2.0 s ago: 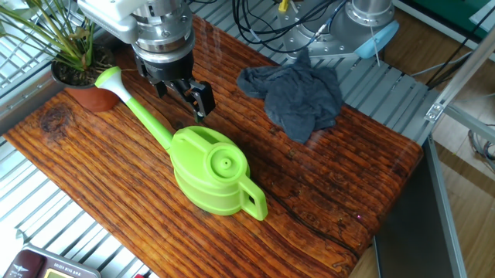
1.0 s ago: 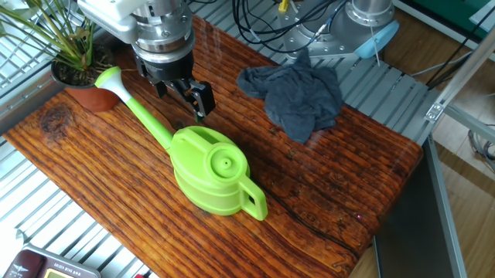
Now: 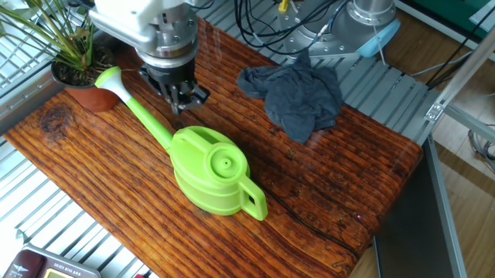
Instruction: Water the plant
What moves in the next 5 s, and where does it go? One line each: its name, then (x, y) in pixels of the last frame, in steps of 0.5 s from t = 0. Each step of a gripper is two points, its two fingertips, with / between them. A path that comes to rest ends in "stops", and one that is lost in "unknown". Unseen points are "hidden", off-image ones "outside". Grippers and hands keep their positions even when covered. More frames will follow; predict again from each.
gripper: (178, 109)/(178, 109) (186, 97)/(185, 97) (193, 99)/(191, 99) (214, 112)/(210, 112) (226, 111)/(218, 111) (227, 112)/(220, 112) (223, 112)/(216, 113) (221, 113)/(214, 113) (217, 110)/(211, 111) (209, 110)/(203, 111) (213, 113)/(203, 115)

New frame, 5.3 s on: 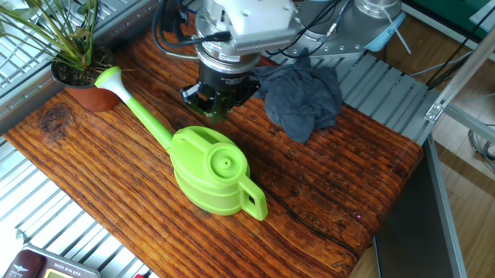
gripper: (221, 114)/(210, 117) (230, 122)/(219, 125) (242, 136)/(226, 141) (252, 148)/(235, 154) (261, 153)/(241, 163) (270, 153)/(249, 165) (276, 161)/(254, 174) (274, 166)/(252, 180) (271, 169)/(250, 184) (267, 178)/(247, 193) (263, 183)/(243, 198)

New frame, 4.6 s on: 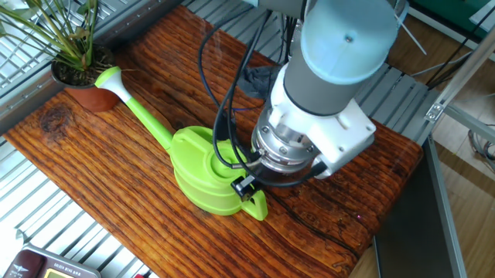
green watering can: (199, 160) (199, 160) (199, 160) (199, 160) (201, 158) (203, 158) (204, 158) (203, 154) (203, 152) (205, 149) (205, 146)
gripper: (267, 178)/(247, 192) (263, 183)/(243, 198) (260, 183)/(241, 200) (258, 186)/(242, 201) (256, 192)/(246, 201) (254, 195)/(251, 198) (254, 193)/(254, 193) (253, 184)/(253, 185) (254, 179)/(253, 179) (256, 178)/(255, 178) (256, 175)/(256, 175)

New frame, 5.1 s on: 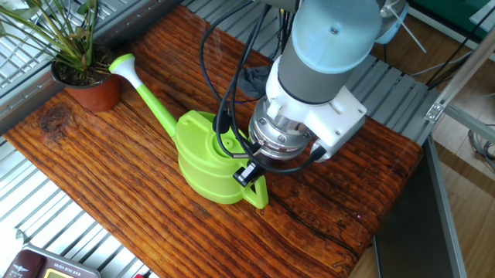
green watering can: (205, 146) (203, 145) (202, 143) (201, 140) (201, 137) (201, 131) (202, 126) (203, 120) (204, 117) (207, 113) (206, 113)
gripper: (256, 174)/(255, 175) (251, 169)/(251, 169) (252, 165)/(252, 166) (253, 163)/(253, 164) (250, 153)/(250, 153) (250, 144)/(250, 144) (249, 133)/(248, 134) (248, 124)/(247, 124) (248, 115)/(248, 115) (249, 110)/(249, 110) (249, 109)/(249, 109)

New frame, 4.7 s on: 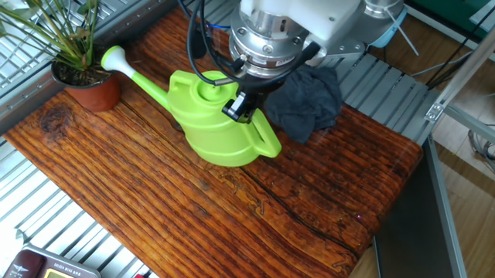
green watering can: (207, 113) (206, 114) (206, 114) (210, 114) (213, 114) (223, 125) (234, 140) (245, 155) (248, 163) (251, 172) (252, 179)
gripper: (249, 109)/(249, 110) (249, 109)/(249, 109) (250, 109)/(250, 110) (253, 107)/(252, 107) (255, 105)/(255, 105) (261, 104)/(261, 105) (264, 110)/(264, 111) (274, 153)/(274, 153) (286, 182)/(285, 182) (292, 199)/(291, 199) (295, 212)/(294, 213)

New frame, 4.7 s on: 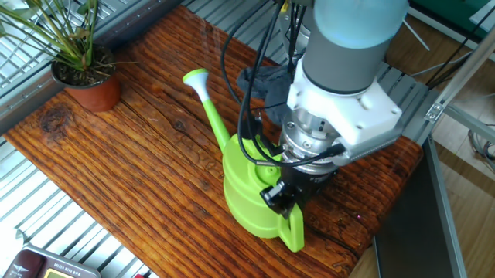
green watering can: (252, 176) (252, 180) (252, 184) (251, 187) (251, 185) (253, 181) (252, 180) (252, 178) (251, 176) (250, 172) (248, 166)
gripper: (293, 206)/(293, 206) (295, 218)/(295, 218) (295, 225)/(295, 225) (294, 229)/(293, 230) (294, 235)/(293, 235) (296, 231)/(287, 236) (300, 221)/(278, 232) (301, 214)/(279, 224) (301, 211)/(280, 220) (302, 209)/(281, 219) (298, 199)/(277, 209)

